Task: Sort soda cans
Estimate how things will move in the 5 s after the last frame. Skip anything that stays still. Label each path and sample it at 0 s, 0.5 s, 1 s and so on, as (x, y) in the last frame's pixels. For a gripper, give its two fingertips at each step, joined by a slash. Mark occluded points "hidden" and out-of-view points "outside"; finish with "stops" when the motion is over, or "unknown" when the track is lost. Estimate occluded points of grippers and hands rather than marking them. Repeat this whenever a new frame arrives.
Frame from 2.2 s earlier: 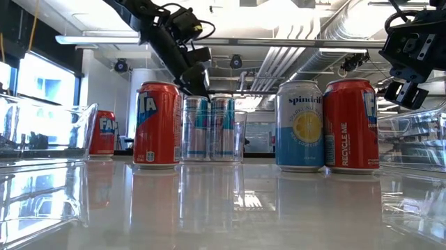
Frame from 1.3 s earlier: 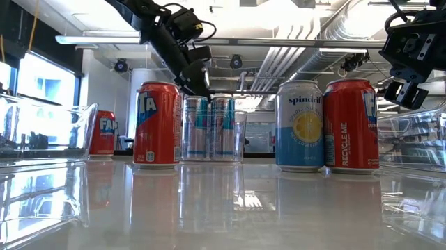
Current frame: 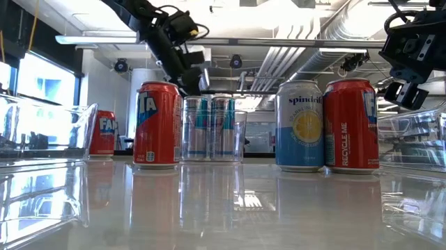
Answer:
robot's left gripper: (192, 102)/(201, 104) (185, 105)/(193, 107) (189, 98)/(197, 100) (197, 97)/(203, 96) (195, 100)/(205, 97) (191, 102)/(204, 100) (190, 108)/(206, 104) (194, 105)/(209, 102) (199, 112)/(214, 110) (195, 115)/(209, 115) (196, 115)/(207, 115)

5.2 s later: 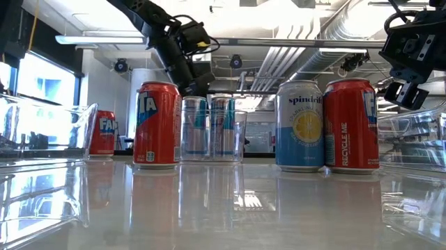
robot's left gripper: (197, 116)/(206, 115) (192, 111)/(200, 111) (192, 113)/(201, 112) (192, 114)/(202, 112) (190, 114)/(202, 111) (190, 101)/(202, 97) (186, 95)/(197, 92) (176, 67)/(181, 60) (163, 34)/(164, 21) (159, 30)/(161, 17) (159, 30)/(160, 16)
robot's right gripper: (388, 35)/(380, 55) (388, 35)/(380, 55) (388, 35)/(380, 55) (388, 35)/(380, 55) (388, 35)/(380, 55) (388, 35)/(380, 55) (388, 35)/(380, 55) (388, 35)/(380, 55) (379, 20)/(370, 39) (348, 30)/(344, 44) outside

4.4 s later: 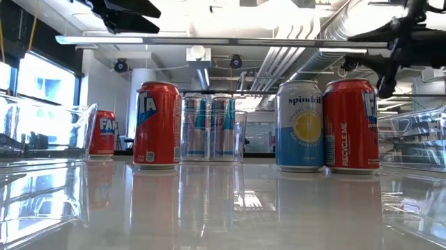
robot's right gripper: (345, 44)/(343, 57) outside outside outside outside outside outside outside outside outside outside

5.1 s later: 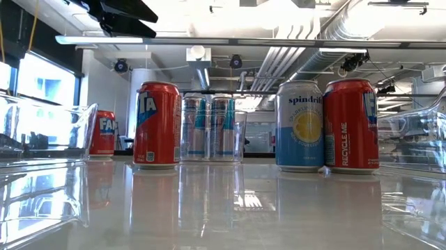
slim silver and blue Red Bull can: hidden hidden hidden hidden hidden (240, 69) (239, 81) (236, 101) (233, 121) (231, 125) (229, 125)
white and blue Spindrift can: hidden hidden hidden (433, 147) (425, 147) (415, 148) (411, 148) stops
robot's left gripper: (156, 34)/(158, 21) (157, 34)/(158, 20) (157, 34)/(158, 20) (157, 33)/(158, 20) (156, 31)/(157, 18) (154, 48)/(156, 40) (168, 65)/(171, 58) (177, 76)/(181, 71) stops
robot's right gripper: outside outside outside outside outside (250, 22)/(257, 30) (236, 85)/(240, 90) (234, 104)/(238, 108) (234, 109)/(238, 112) (232, 109)/(236, 113) (229, 108)/(233, 112)

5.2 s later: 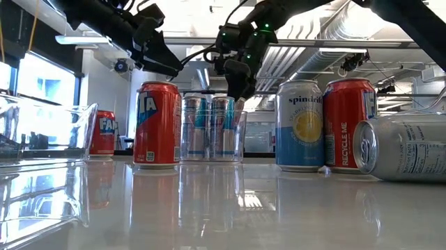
slim silver and blue Red Bull can: (229, 126) (222, 129) (219, 130) stops
white and blue Spindrift can: (411, 148) (411, 148) (411, 148) (411, 148) (411, 148) (412, 148) (411, 148) (410, 148) (423, 148) (435, 147) (434, 147)
robot's left gripper: (178, 74)/(183, 69) (178, 74)/(183, 69) (179, 71)/(184, 65) (177, 45)/(179, 33) (159, 28)/(155, 4) (162, 34)/(160, 12) stops
robot's right gripper: (228, 108)/(232, 112) (227, 106)/(230, 111) (245, 61)/(246, 70) outside outside/(434, 79) outside/(433, 111) outside/(413, 80) (396, 99)/(375, 107) (443, 101)/(395, 121) outside/(408, 146) outside/(405, 153)

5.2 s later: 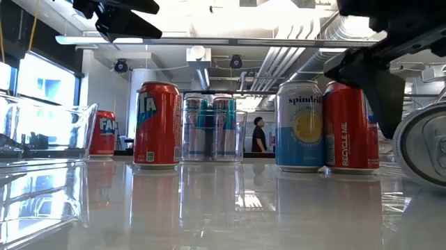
white and blue Spindrift can: (433, 147) (427, 147) (425, 147) (418, 128) (410, 109) (399, 92) (372, 82) (369, 95) (372, 98) (395, 99) (406, 99)
robot's left gripper: (162, 35)/(158, 13) (161, 35)/(158, 13) (161, 36)/(158, 14) (161, 36)/(158, 14) (161, 36)/(158, 14) (158, 33)/(153, 9) (158, 31)/(152, 6) stops
robot's right gripper: outside/(398, 154) outside/(404, 149) outside/(402, 146) outside/(398, 170) outside/(395, 159) (407, 49)/(315, 80) (331, 14)/(312, 54) (330, 39)/(307, 74) (334, 43)/(309, 82) (357, 43)/(308, 90) outside/(311, 33)

